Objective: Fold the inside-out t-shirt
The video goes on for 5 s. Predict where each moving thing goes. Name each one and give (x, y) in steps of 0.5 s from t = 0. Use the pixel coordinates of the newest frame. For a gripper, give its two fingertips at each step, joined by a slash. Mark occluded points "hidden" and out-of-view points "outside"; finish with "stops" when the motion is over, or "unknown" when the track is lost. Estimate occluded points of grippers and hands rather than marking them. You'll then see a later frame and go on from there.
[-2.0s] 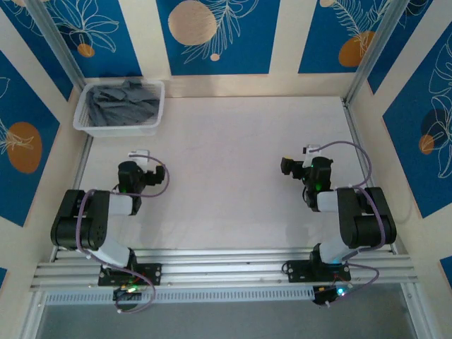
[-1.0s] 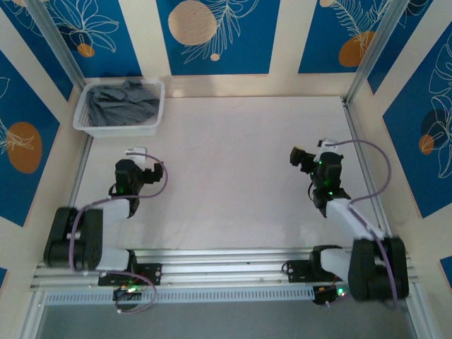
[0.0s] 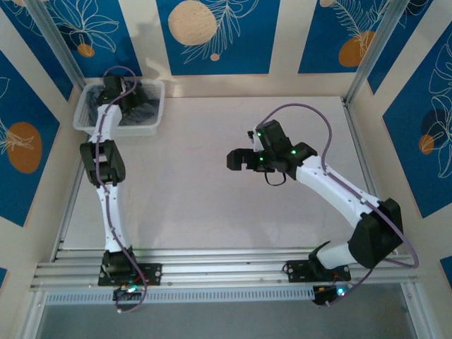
grey t-shirt: (121, 105) (126, 94) (169, 131) (221, 181) (232, 191) (231, 190) (230, 135) (238, 130) (233, 158) (227, 183) (225, 182)
robot's left gripper: (126, 109)/(143, 97) (137, 75)/(137, 75) (159, 49)/(159, 49) (169, 149)/(179, 148) (222, 147)/(237, 151) (234, 154)/(234, 154) (171, 82)/(171, 82) (130, 81)/(130, 81) (159, 64)/(159, 64) (165, 85)/(185, 86) (230, 196)/(238, 220)
robot's right gripper: (230, 162)/(253, 163) (225, 164)/(249, 163) (242, 154)/(265, 157) (260, 155)/(282, 163) (263, 193)/(282, 202) (270, 202)/(271, 202) (293, 125)/(294, 125) (326, 66)/(326, 66) (277, 31)/(279, 31) (284, 77)/(300, 87) (260, 194)/(279, 202)

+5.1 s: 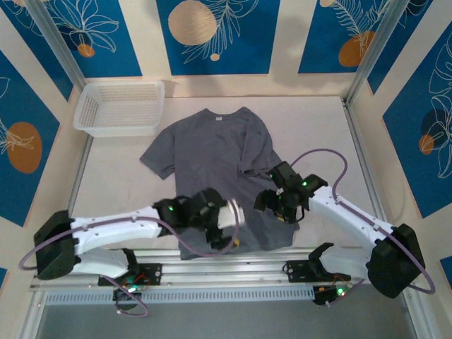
grey t-shirt: (225, 182) (225, 182) (225, 182) (225, 181) (224, 180) (223, 178) (222, 175) (222, 174) (221, 173) (222, 166) (226, 163)
robot's left gripper: (232, 213)/(237, 239) (228, 213)/(233, 241) (232, 220)/(237, 248) (235, 218)/(241, 246) (236, 219)/(241, 246) (242, 213)/(250, 234) (239, 210)/(247, 227) (231, 210)/(231, 211) (229, 189)/(229, 190) (244, 155)/(244, 155) (261, 130)/(261, 130)
robot's right gripper: (259, 207)/(279, 215) (255, 241)/(260, 242) (248, 216)/(250, 216) (253, 244)/(264, 243) (252, 233)/(252, 233) (258, 224)/(259, 224) (252, 214)/(253, 214) (247, 210)/(252, 211) (235, 220)/(237, 218) (242, 143)/(242, 143) (222, 151)/(222, 150)

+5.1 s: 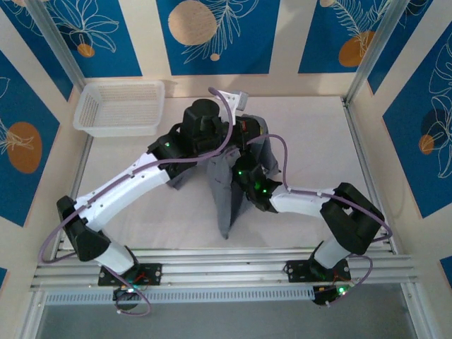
grey t-shirt: (227, 162) (236, 153) (250, 144) (253, 142) (252, 143) (250, 147) (259, 153) (264, 153) (264, 149) (260, 152) (255, 159)
robot's left gripper: (263, 125)/(263, 125) (266, 111)/(267, 111) (277, 115)/(277, 115) (310, 130)/(311, 130) (309, 149)/(309, 149) (292, 140)/(292, 140) (208, 114)/(208, 114) (204, 138)/(219, 137) (239, 122)/(247, 145) (263, 147)/(263, 147) (249, 111)/(249, 112)
robot's right gripper: (224, 152)/(224, 152) (235, 143)/(235, 143) (236, 145)/(237, 145) (229, 154)/(230, 154) (233, 158)/(255, 156) (243, 160)/(243, 160) (236, 160)/(236, 160) (238, 154)/(239, 154) (238, 156)/(238, 156) (235, 158)/(235, 158) (233, 174)/(233, 174)

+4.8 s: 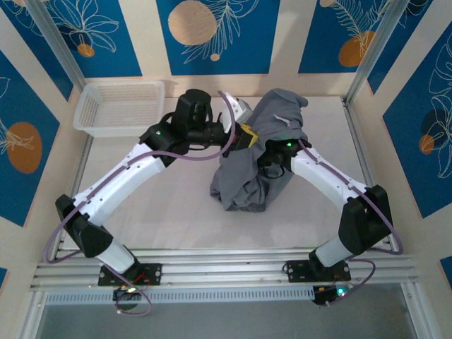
grey t-shirt: (260, 153) (247, 168) (242, 178) (251, 178) (254, 174) (284, 152) (281, 186) (282, 189) (280, 190) (222, 168) (227, 186)
robot's left gripper: (256, 136)/(256, 136) (234, 88)/(234, 88) (207, 135)/(207, 135) (192, 139)/(208, 139) (242, 150)/(254, 161) (229, 177)/(243, 185) (214, 136)/(232, 142) (258, 142)/(275, 148) (266, 154)/(266, 154) (216, 120)/(216, 120) (184, 148)/(198, 149)
robot's right gripper: (236, 160)/(236, 160) (221, 191)/(222, 191) (248, 158)/(249, 157) (265, 136)/(265, 136) (259, 131)/(260, 131) (284, 98)/(284, 98) (302, 192)/(310, 202) (283, 158)/(303, 170) (268, 182)/(280, 185) (243, 156)/(244, 156) (239, 160)/(240, 160)

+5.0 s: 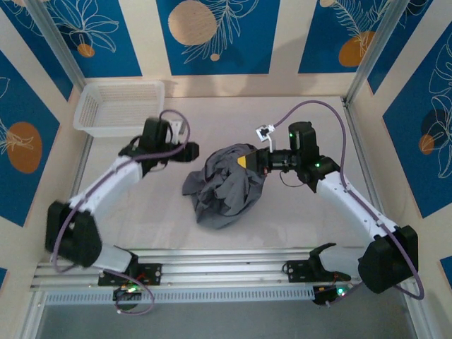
grey t-shirt: (227, 186) (226, 188) (226, 190) (226, 192) (225, 192) (227, 191) (230, 189) (230, 189) (222, 187) (223, 197) (225, 195)
robot's left gripper: (184, 149)/(198, 150) (220, 167)/(232, 172) (223, 160)/(223, 160) (216, 151)/(216, 151) (213, 151)/(214, 151) (191, 147)/(198, 146) (200, 169)/(210, 170) (229, 170)/(229, 170) (197, 150)/(197, 150) (208, 172)/(209, 173) (189, 170)/(189, 170)
robot's right gripper: (239, 160)/(240, 160) (237, 162)/(238, 162) (259, 159)/(259, 159) (246, 166)/(260, 164) (229, 165)/(232, 162) (230, 164)/(231, 163) (238, 150)/(238, 150) (237, 150)/(237, 150) (244, 166)/(249, 167) (217, 169)/(225, 156) (223, 166)/(224, 165)

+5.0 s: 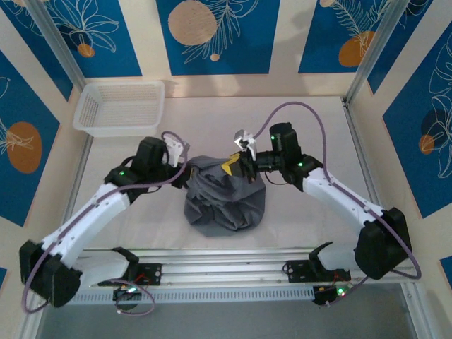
robot's left gripper: (189, 170)/(190, 170) (184, 154)/(199, 158) (231, 165)/(237, 169) (229, 157)/(239, 160) (230, 158)/(236, 159) (233, 154)/(233, 154) (237, 146)/(237, 146) (239, 139)/(240, 139) (212, 131)/(222, 131) (218, 153)/(228, 158) (216, 147)/(216, 147)
robot's right gripper: (223, 166)/(223, 165) (234, 149)/(234, 149) (240, 141)/(240, 141) (236, 143)/(236, 143) (235, 143)/(236, 143) (246, 144)/(247, 144) (238, 162)/(246, 154) (227, 143)/(237, 139) (233, 151)/(233, 150) (233, 150)/(234, 150) (236, 156)/(236, 156)

